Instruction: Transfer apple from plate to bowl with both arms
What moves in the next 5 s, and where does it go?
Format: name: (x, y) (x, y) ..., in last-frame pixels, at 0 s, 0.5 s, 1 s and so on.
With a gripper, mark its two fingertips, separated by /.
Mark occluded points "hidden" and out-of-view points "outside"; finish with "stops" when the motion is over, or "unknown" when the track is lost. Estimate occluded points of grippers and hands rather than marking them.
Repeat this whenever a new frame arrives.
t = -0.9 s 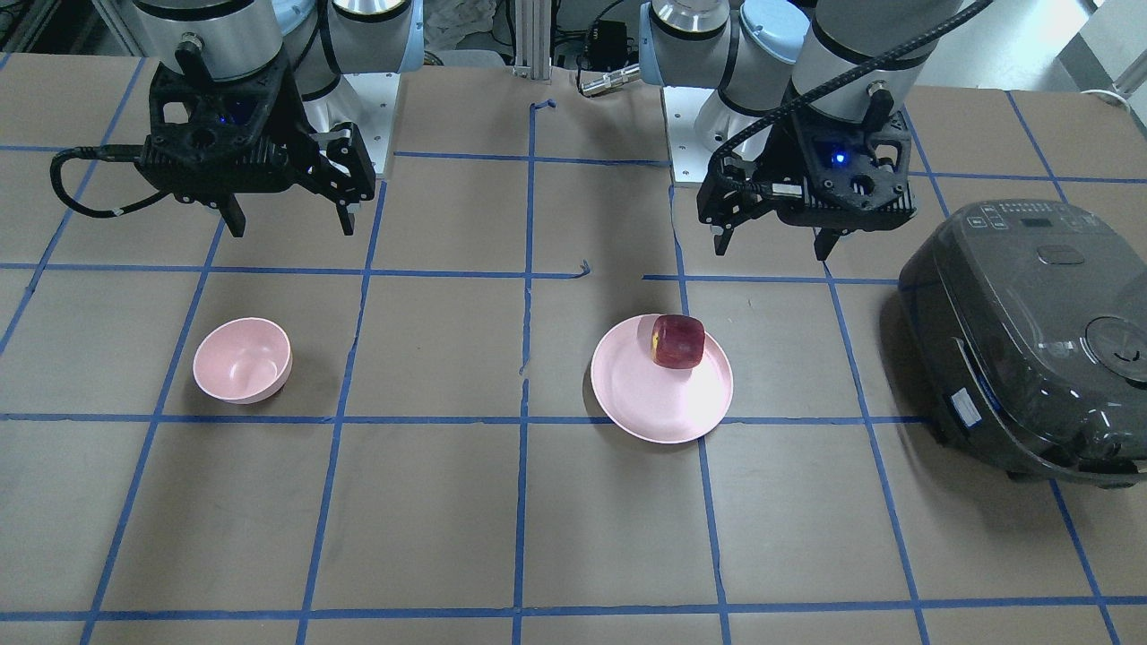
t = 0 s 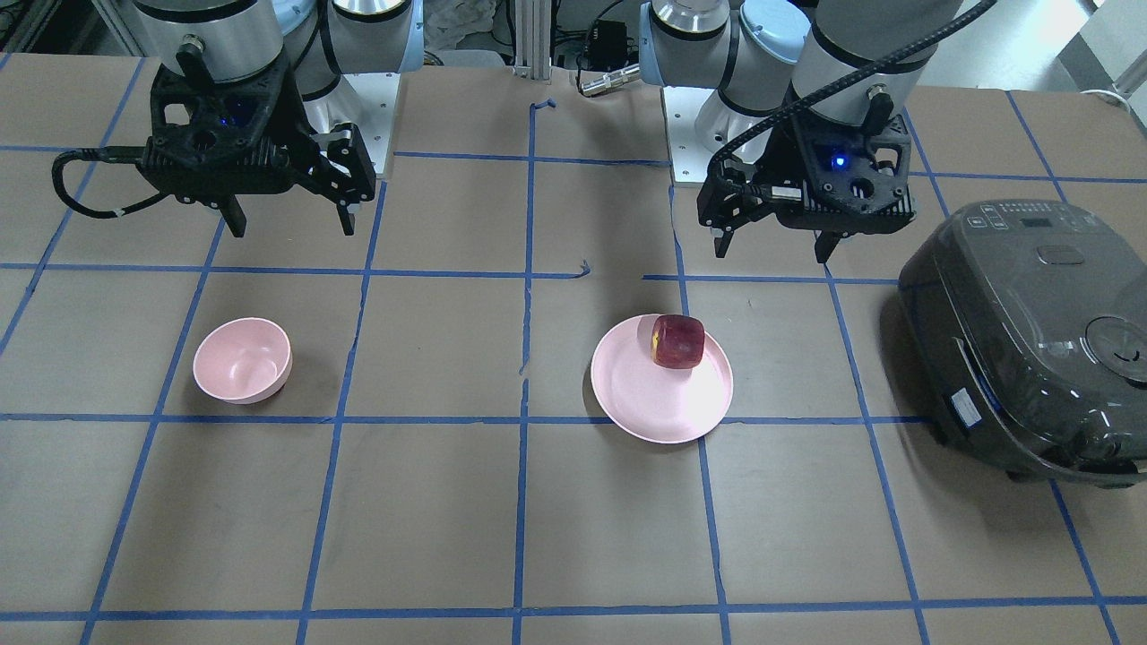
red apple: (677, 340) (677, 340) (677, 340) (677, 340) (677, 340) (677, 340) (677, 340) (677, 340) (675, 340) (672, 340) (628, 342)
pink bowl: (242, 360) (242, 360) (242, 360) (242, 360) (242, 360) (266, 359) (303, 357) (340, 355) (388, 351) (441, 346) (441, 346)
robot's left gripper: (814, 257)/(722, 253) (813, 258)/(722, 254) (811, 259)/(720, 256) (809, 260)/(719, 257) (800, 257)/(713, 254) (779, 284)/(698, 281) (743, 320)/(674, 317) (726, 328)/(662, 326) (716, 334)/(654, 331) (693, 336)/(649, 333) (682, 342)/(636, 340)
robot's right gripper: (346, 228)/(247, 229) (346, 229)/(247, 230) (330, 237)/(232, 237) (247, 266)/(150, 262) (204, 313)/(118, 312) (227, 346)/(177, 347) (212, 355)/(205, 355) (279, 356)/(275, 356) (395, 341)/(392, 340) (403, 350)/(374, 345) (380, 293)/(300, 278)

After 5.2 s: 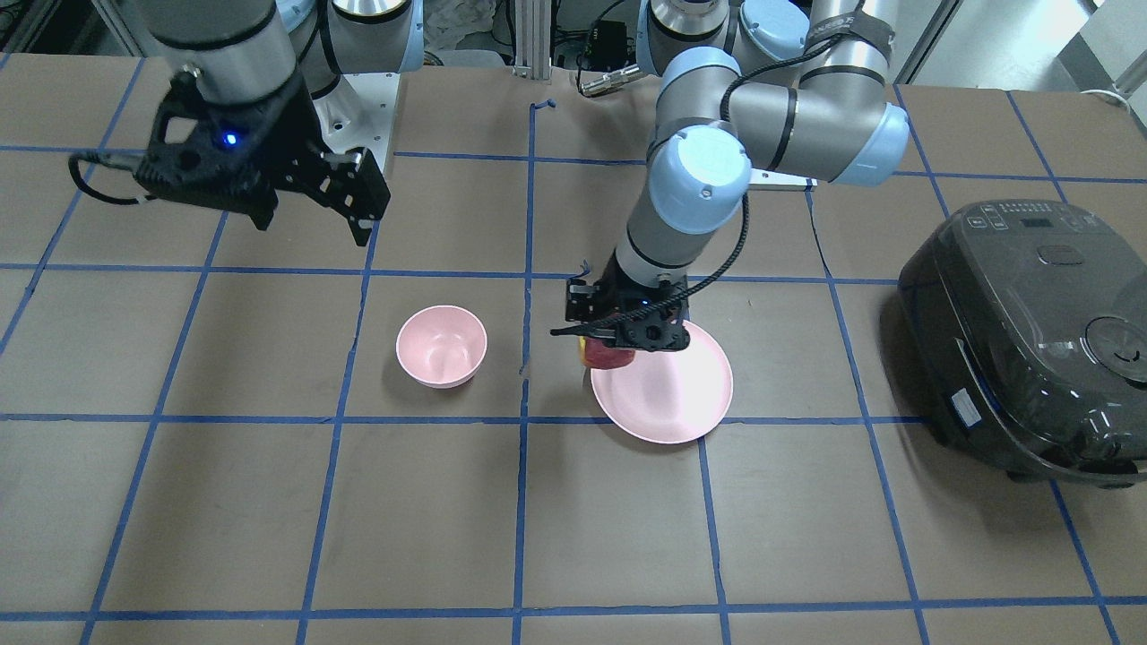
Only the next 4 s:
red apple: (608, 342) (532, 341) (456, 341) (435, 344) (439, 348) stops
robot's left gripper: (633, 332)/(586, 331) (523, 322)/(476, 322) (458, 325)/(409, 327) (463, 332)/(416, 334) (481, 332)/(436, 332) (498, 337)/(432, 337) (585, 345)/(512, 337) (786, 303)/(699, 298) (830, 251)/(735, 245)
robot's right gripper: (362, 241)/(274, 226) (343, 172)/(246, 156) (339, 167)/(239, 155) (338, 172)/(237, 163) (340, 173)/(239, 164) (340, 180)/(238, 173) stops

